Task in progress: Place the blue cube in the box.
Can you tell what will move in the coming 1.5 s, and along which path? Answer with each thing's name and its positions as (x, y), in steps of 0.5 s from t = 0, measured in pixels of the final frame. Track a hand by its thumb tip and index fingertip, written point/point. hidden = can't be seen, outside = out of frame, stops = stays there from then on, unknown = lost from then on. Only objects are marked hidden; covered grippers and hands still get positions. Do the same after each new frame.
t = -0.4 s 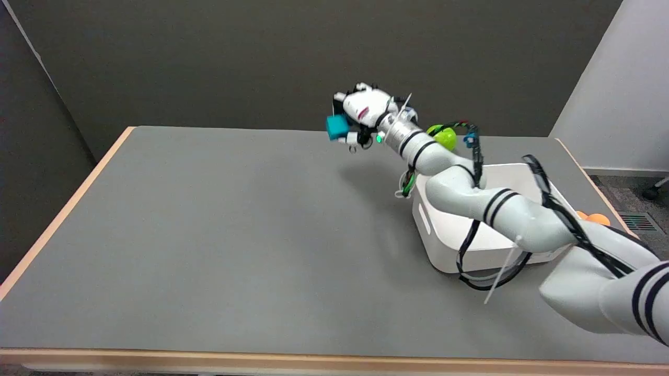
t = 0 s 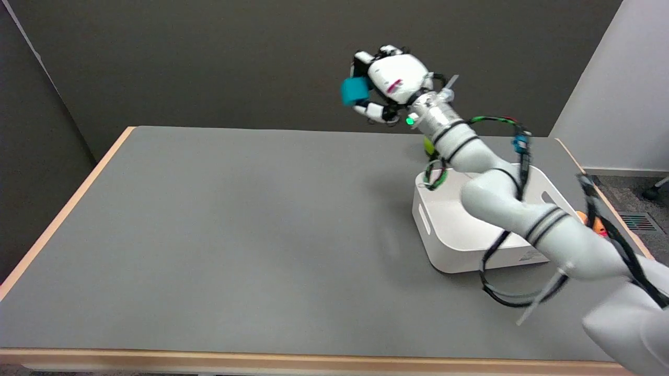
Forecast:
blue cube: (354, 91) (433, 84) (477, 128) (522, 171)
white five-fingered robot hand: (355, 107)/(355, 76) (432, 99)/(434, 69) (475, 143)/(480, 114) (519, 186)/(527, 159)

